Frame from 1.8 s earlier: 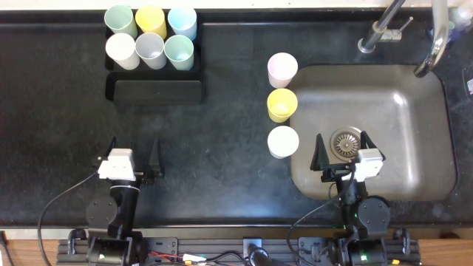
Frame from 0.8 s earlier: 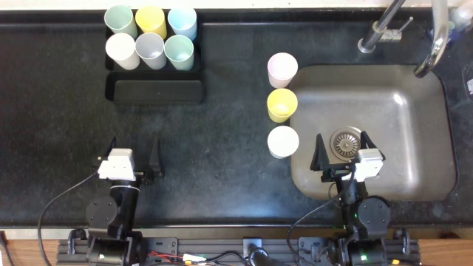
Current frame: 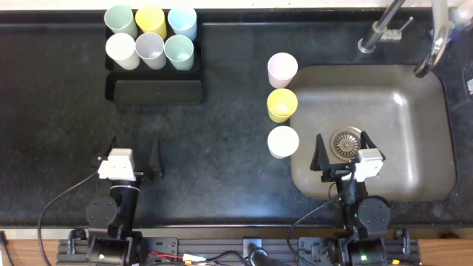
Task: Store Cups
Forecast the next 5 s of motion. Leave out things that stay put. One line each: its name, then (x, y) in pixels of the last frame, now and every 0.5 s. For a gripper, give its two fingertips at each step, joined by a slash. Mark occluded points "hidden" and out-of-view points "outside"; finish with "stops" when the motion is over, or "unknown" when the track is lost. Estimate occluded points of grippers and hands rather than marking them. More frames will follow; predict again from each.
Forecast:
pink cup: (282, 70) (282, 70) (282, 70) (282, 70) (282, 70) (282, 70) (277, 68) (179, 23) (123, 59) (119, 73) (121, 77)
left gripper: (115, 137)/(157, 137) (129, 104)/(155, 120) (165, 77)/(178, 103) (266, 68)/(279, 85) (269, 61)/(283, 73) (266, 63)/(276, 71) (266, 64)/(269, 67) (164, 20)/(167, 21) (111, 58)/(115, 59) (108, 72)/(112, 73) (109, 76)/(113, 77)

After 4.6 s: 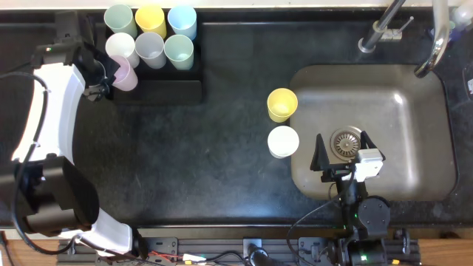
pink cup: (120, 73) (121, 78) (120, 83) hidden hidden hidden (119, 84) stops
yellow cup: (282, 105) (282, 105) (282, 105) (282, 105) (282, 105) (282, 105) (282, 105) (265, 89) (227, 82) (184, 79) (150, 77)
left gripper: (109, 72)/(113, 73) (109, 77)/(113, 78) (105, 82)/(115, 83) (132, 73)/(145, 77) (171, 71)/(183, 76) (216, 85)/(223, 89) (260, 98)/(264, 102) (252, 85)/(255, 88) (214, 78)/(217, 81) (172, 75)/(175, 77) (139, 74)/(142, 76)

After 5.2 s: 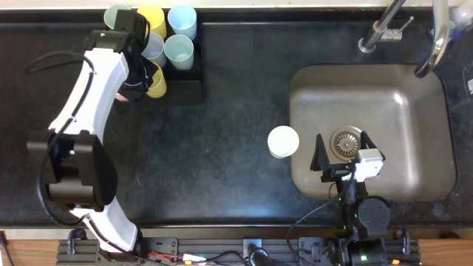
left gripper: (140, 77)/(143, 78) (135, 78)/(147, 81) (135, 67)/(151, 72) (127, 108)/(153, 129) (122, 132)/(161, 139) (118, 136)/(161, 138) (115, 136)/(157, 137) stops
right gripper: (319, 134)/(363, 131) (319, 134)/(363, 131) (319, 134)/(363, 131) (319, 134)/(363, 131) (319, 134)/(363, 131) (319, 134)/(363, 131) (319, 134)/(363, 131) (319, 134)/(363, 131) (323, 136)/(369, 132) (307, 128)/(341, 116) (295, 133)/(316, 122)

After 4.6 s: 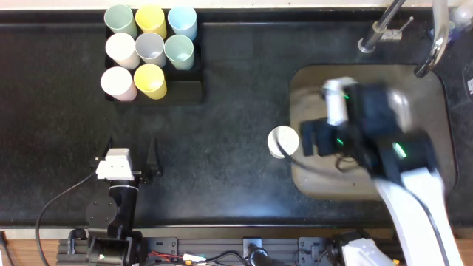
white cup: (283, 142) (283, 142) (280, 136) (274, 120) (268, 105) (227, 75) (196, 73) (190, 79) (188, 83) (188, 86) (183, 83)
right gripper: (303, 126)/(334, 112) (292, 135)/(312, 124) (284, 133)/(296, 125) (279, 116)/(288, 110) (275, 98)/(280, 95) (236, 68)/(240, 65) (204, 66)/(207, 64) (198, 72)/(201, 69) (195, 77)/(198, 74) (195, 80)/(200, 76) (188, 81)/(202, 71)

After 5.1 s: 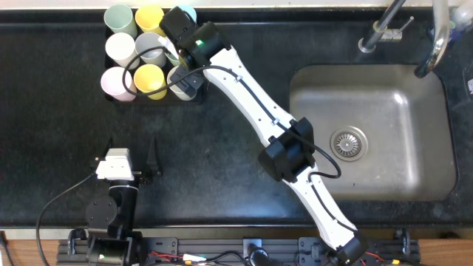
right gripper: (188, 78)/(202, 68) (231, 42)/(250, 32) (293, 63)/(322, 50) (329, 95)/(368, 85) (324, 128)/(371, 124) (323, 134)/(370, 130) stops

